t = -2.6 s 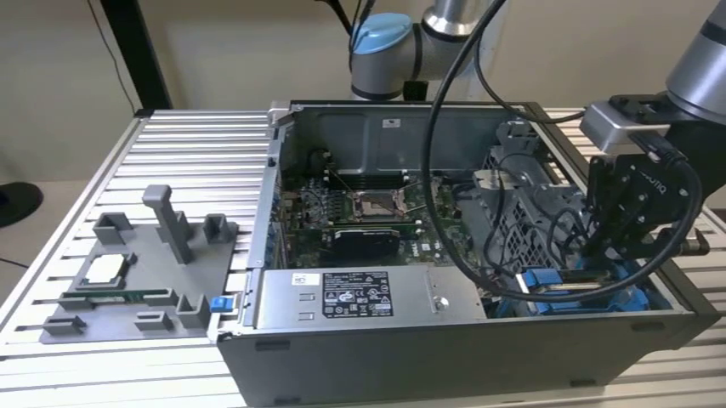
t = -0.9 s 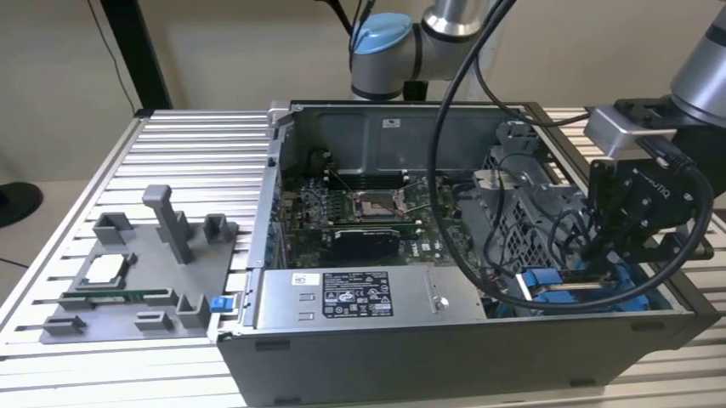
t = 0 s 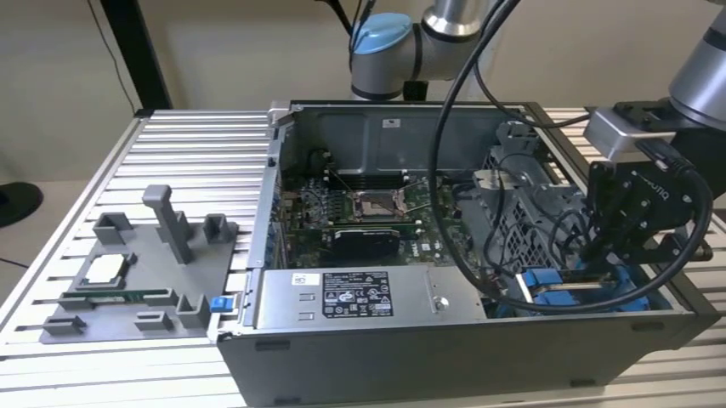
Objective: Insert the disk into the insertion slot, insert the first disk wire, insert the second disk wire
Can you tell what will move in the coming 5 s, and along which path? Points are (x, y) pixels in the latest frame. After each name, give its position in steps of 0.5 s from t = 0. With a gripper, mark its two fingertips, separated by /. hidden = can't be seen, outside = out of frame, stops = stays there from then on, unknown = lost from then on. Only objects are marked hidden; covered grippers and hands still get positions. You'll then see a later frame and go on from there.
gripper: (596, 266)/(596, 266) (594, 270)/(594, 270) (577, 233)/(626, 297) (586, 219)/(639, 284) (595, 206)/(651, 271) (601, 196)/(660, 261) (604, 192)/(664, 257) (604, 191)/(665, 257) (605, 191)/(666, 257) (607, 191)/(668, 257) (611, 191)/(672, 256)

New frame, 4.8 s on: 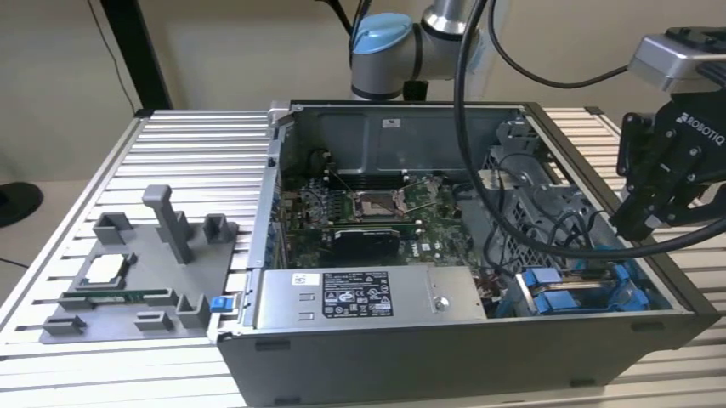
gripper: (609, 191)/(671, 256) (613, 191)/(675, 256) (617, 191)/(680, 256) (621, 190)/(684, 255) (624, 190)/(689, 255) (626, 190)/(691, 255) (627, 190)/(691, 255) (627, 190)/(691, 255) (623, 186)/(682, 251) (619, 182)/(674, 248) (622, 185)/(676, 251)

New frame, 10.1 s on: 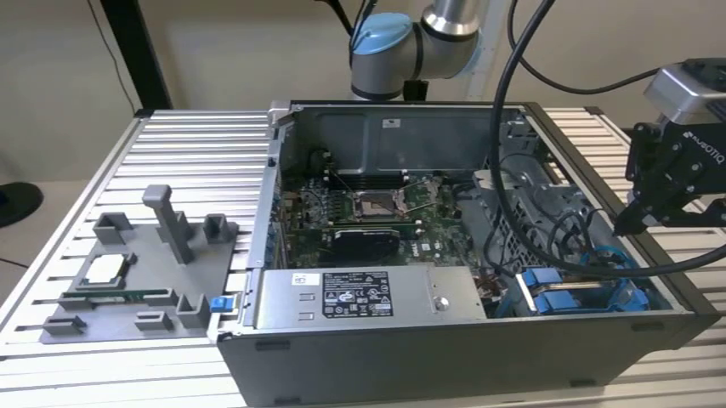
black disk wire: (585, 229) (585, 229) (586, 228) (586, 227) (588, 222) (588, 219) (582, 219) (576, 219) (570, 219) (565, 219) (561, 220)
gripper: (630, 226)/(630, 226) (630, 227)/(630, 227) (630, 227)/(630, 227) (632, 224)/(632, 224) (635, 217)/(635, 217) (638, 210)/(638, 210) (631, 209)/(631, 209) (619, 209)/(619, 209) (607, 210)/(607, 210) (595, 211)/(595, 211) (586, 211)/(586, 211)

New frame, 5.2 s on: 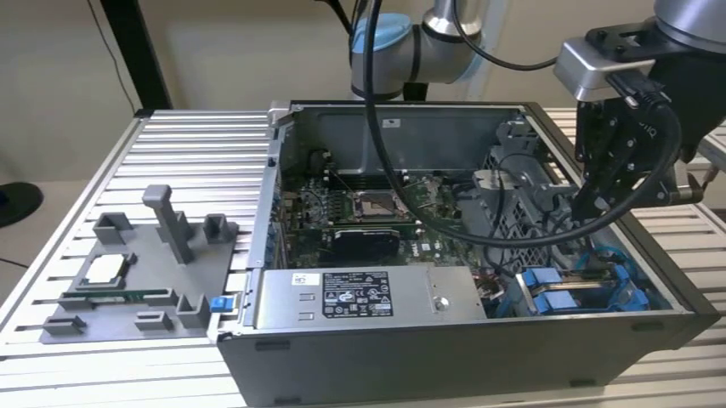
black disk wire: (559, 220) (559, 220) (560, 222) (560, 225) (558, 230) (559, 234) (559, 237) (560, 240) (561, 243) (563, 246) (565, 248)
gripper: (585, 212)/(585, 212) (585, 211)/(585, 211) (585, 212)/(585, 212) (587, 219)/(587, 219) (583, 226)/(583, 226) (581, 235)/(581, 235) (582, 248)/(582, 248) (581, 252)/(581, 252) (586, 253)/(586, 253) (590, 259)/(590, 259) (591, 264)/(591, 264)

